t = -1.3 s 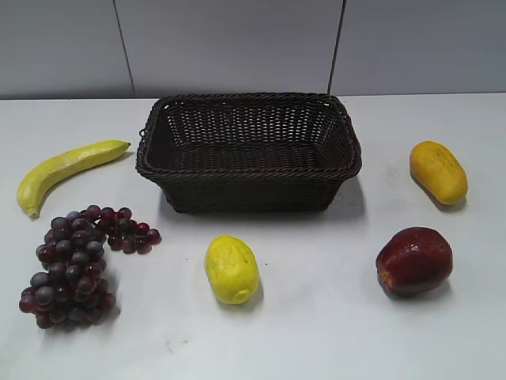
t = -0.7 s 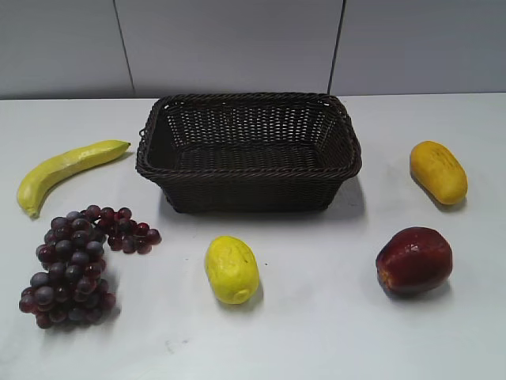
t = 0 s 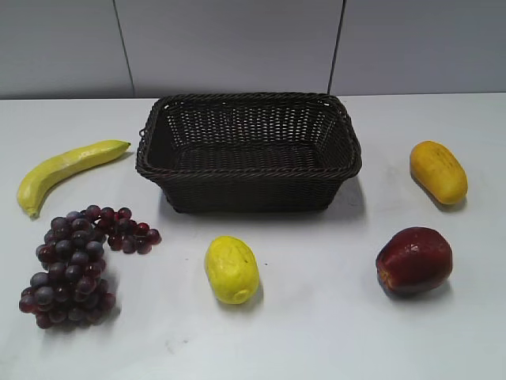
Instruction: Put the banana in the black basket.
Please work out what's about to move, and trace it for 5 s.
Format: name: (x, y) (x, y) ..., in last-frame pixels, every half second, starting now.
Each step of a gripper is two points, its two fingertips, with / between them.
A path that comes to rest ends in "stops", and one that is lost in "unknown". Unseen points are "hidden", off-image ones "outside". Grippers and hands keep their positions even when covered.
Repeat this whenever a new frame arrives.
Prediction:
yellow banana: (66, 167) (66, 167) (66, 167) (66, 167) (66, 167) (66, 167) (66, 167) (66, 167) (66, 168) (67, 174) (65, 141)
robot's left gripper: outside outside outside outside outside outside (1, 85)/(30, 110) (52, 137)/(73, 163) (66, 168)/(85, 191) (72, 176)/(82, 188) (53, 135)/(64, 149)

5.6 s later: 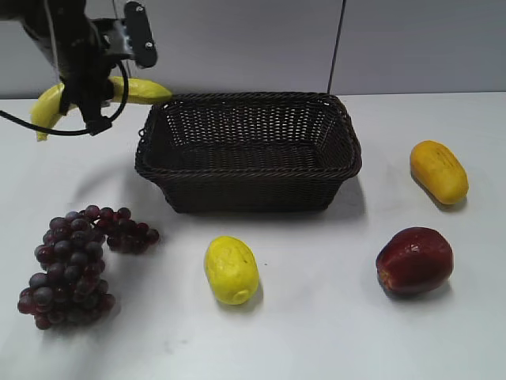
yellow banana: (94, 95) (185, 54) (243, 78) (256, 110) (249, 129) (241, 148) (238, 156) stops
robot's left gripper: (102, 90)/(106, 111) (188, 52)/(185, 76) (268, 61)/(267, 84) (267, 113)/(267, 134) (247, 96)/(249, 139) (180, 22)/(193, 64) (19, 30)/(54, 56) outside outside outside outside

